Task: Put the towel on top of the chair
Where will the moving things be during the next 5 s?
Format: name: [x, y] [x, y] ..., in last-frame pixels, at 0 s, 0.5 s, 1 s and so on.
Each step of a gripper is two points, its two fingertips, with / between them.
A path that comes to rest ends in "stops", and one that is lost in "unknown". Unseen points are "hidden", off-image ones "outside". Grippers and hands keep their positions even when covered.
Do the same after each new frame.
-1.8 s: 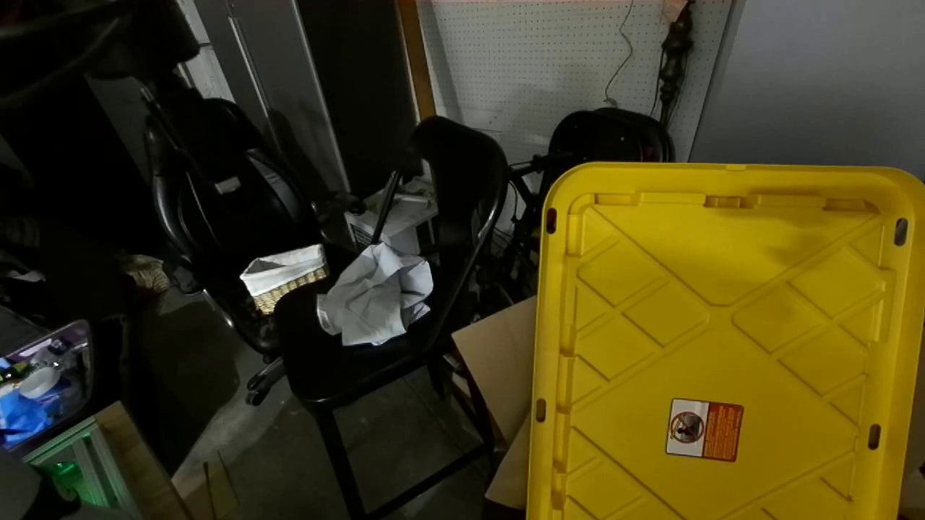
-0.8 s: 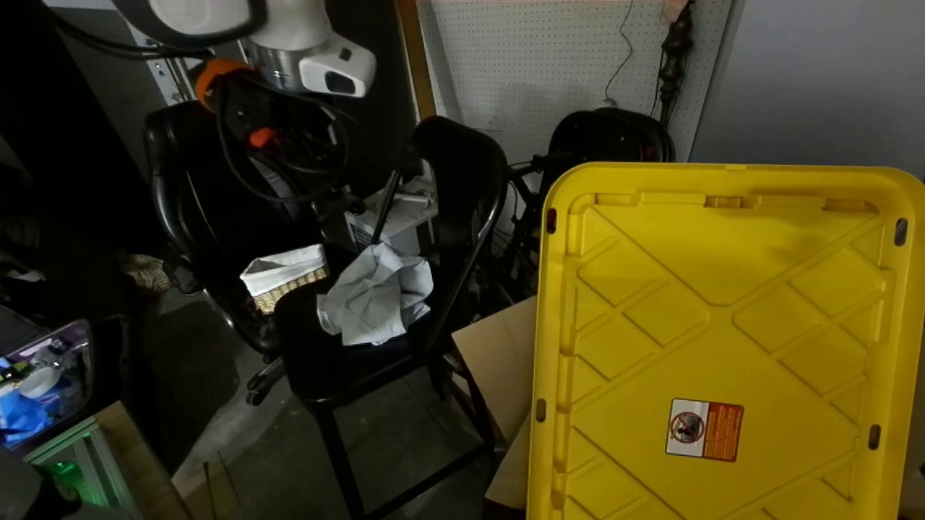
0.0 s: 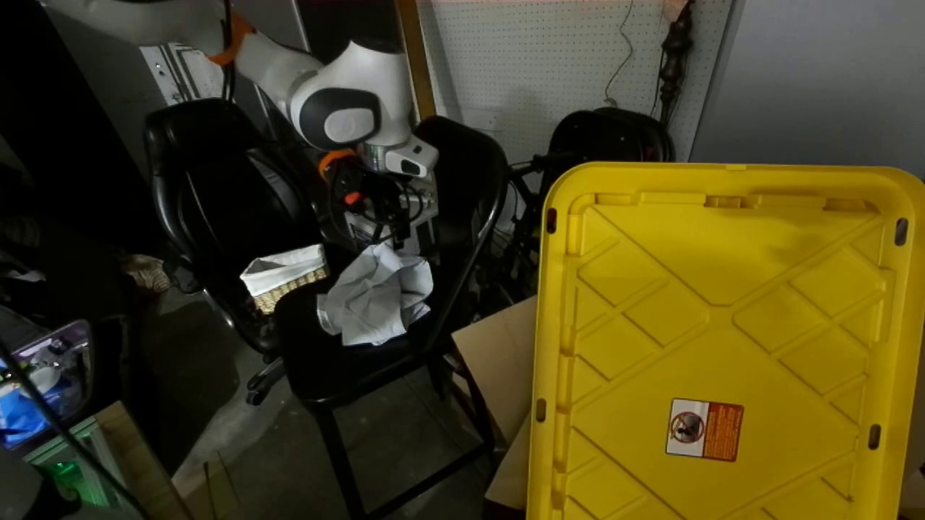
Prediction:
light grey towel: [374, 295] [374, 295] [374, 295] [374, 295] [374, 295] [376, 292] [366, 265] [369, 207] [384, 148] [406, 130] [420, 127]
gripper: [398, 248]/[382, 223] [400, 250]/[384, 225] [393, 262]/[382, 235] [405, 273]/[395, 246] [407, 269]/[399, 250] [396, 259]/[394, 254] [368, 210]/[368, 209] [362, 118]/[361, 117] [362, 9]/[361, 8] outside outside

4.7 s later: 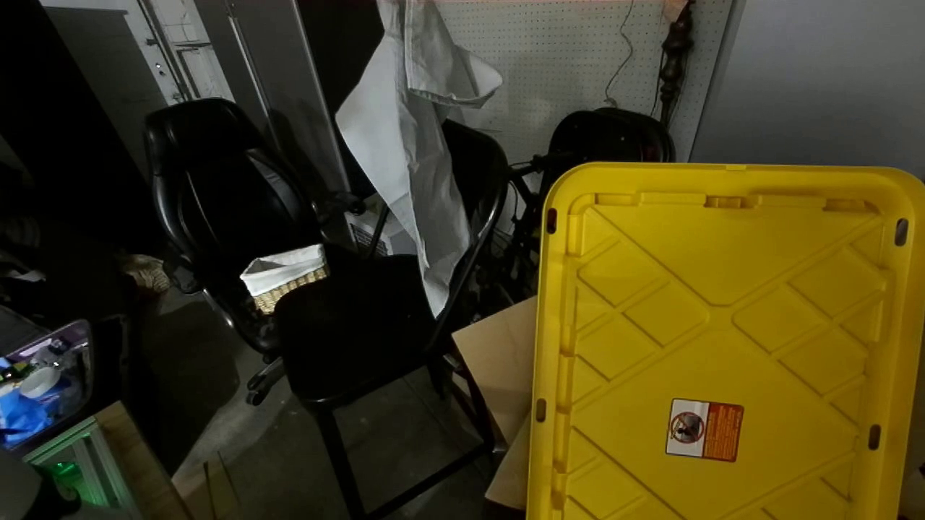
light grey towel: [416, 131] [423, 123] [456, 115] [465, 124] [470, 136] [469, 147] [465, 157] [459, 188] stops
gripper: outside outside outside outside [498, 19]/[497, 18] [487, 38]/[486, 38] [492, 53]/[482, 47] [492, 66]/[470, 53] [465, 77]/[443, 66] [451, 74]/[431, 62] [426, 92]/[414, 77]

